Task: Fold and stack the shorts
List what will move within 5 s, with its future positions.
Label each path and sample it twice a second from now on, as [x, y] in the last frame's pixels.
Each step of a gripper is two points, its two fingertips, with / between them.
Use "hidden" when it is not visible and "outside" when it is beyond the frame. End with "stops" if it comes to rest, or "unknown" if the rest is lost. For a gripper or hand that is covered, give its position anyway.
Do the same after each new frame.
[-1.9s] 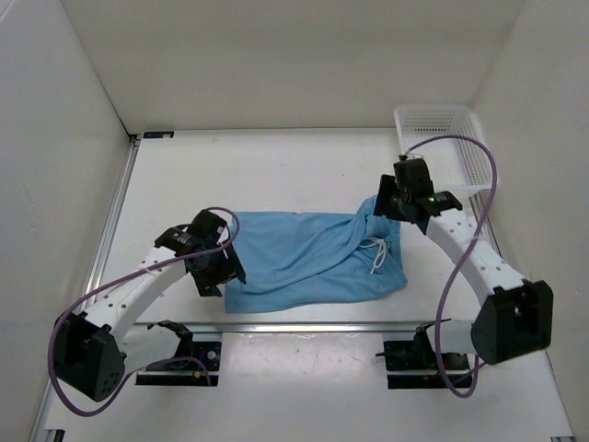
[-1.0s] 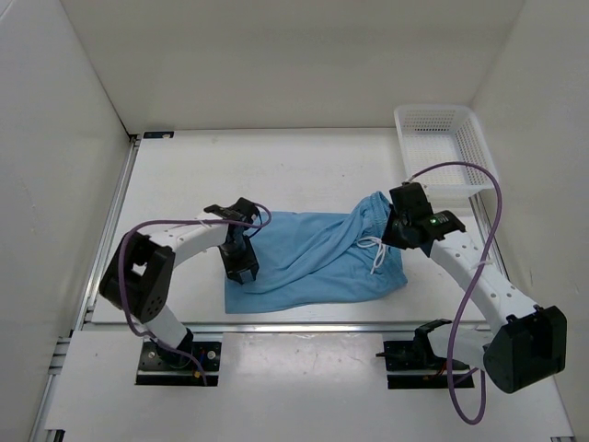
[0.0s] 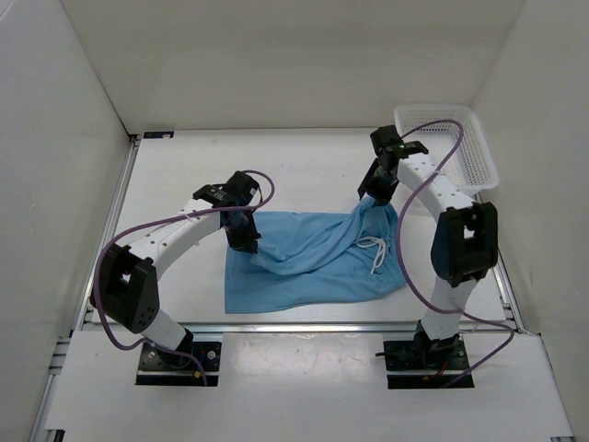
blue drawstring shorts: [315, 259] [315, 259] [312, 259] [296, 230] [299, 236] [312, 259] [315, 266] [315, 267] [322, 260] [312, 231] [307, 231]
robot's left gripper: [255, 251]/[255, 251] [249, 252]/[249, 252] [229, 246]/[229, 246] [207, 173]/[207, 173] [221, 210]/[221, 210] [240, 277]/[240, 277] [228, 297]/[256, 287] [228, 309]/[253, 300] [249, 290]/[249, 290] [235, 245]/[235, 245] [226, 253]/[226, 253]
robot's right gripper: [362, 199]/[373, 205] [364, 207]/[382, 218] [374, 212]/[374, 212] [360, 161]/[360, 161] [366, 187]/[366, 187] [389, 244]/[389, 244] [390, 254]/[414, 273] [388, 251]/[413, 269] [391, 271]/[391, 271] [382, 233]/[382, 233] [381, 235]/[381, 235]

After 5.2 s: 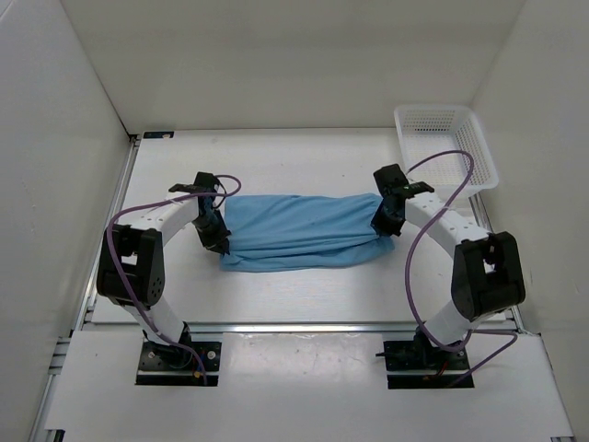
blue drawstring shorts: [306, 232] [302, 237] [296, 244] [294, 243] [291, 244] [299, 243] [321, 241] [326, 241] [311, 244] [297, 247] [291, 246]
robot's left gripper: [226, 253]/[226, 253] [226, 253]/[226, 253] [220, 254]/[220, 254] [217, 258]/[217, 258] [216, 260]/[216, 260] [224, 263]/[224, 263] [221, 280]/[248, 268] [246, 247]/[246, 247] [252, 250]/[252, 250] [254, 251]/[254, 251] [229, 253]/[252, 241]
robot's right gripper: [381, 232]/[381, 232] [381, 247]/[381, 247] [369, 251]/[398, 266] [371, 253]/[396, 270] [365, 257]/[370, 261] [379, 246]/[384, 250] [404, 229]/[410, 231] [394, 212]/[400, 213] [345, 212]/[351, 212] [299, 225]/[304, 224] [262, 228]/[290, 223]

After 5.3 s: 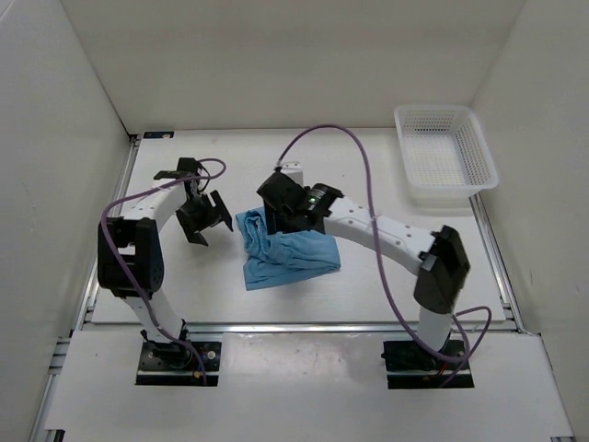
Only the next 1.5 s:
robot's left gripper: [209, 243]/[231, 230] [256, 225]/[256, 225] [264, 237]/[264, 237] [205, 181]/[237, 173]
robot's right gripper: [274, 225]/[297, 222] [333, 232]/[336, 232] [331, 232]/[347, 233] [373, 206]/[407, 217]

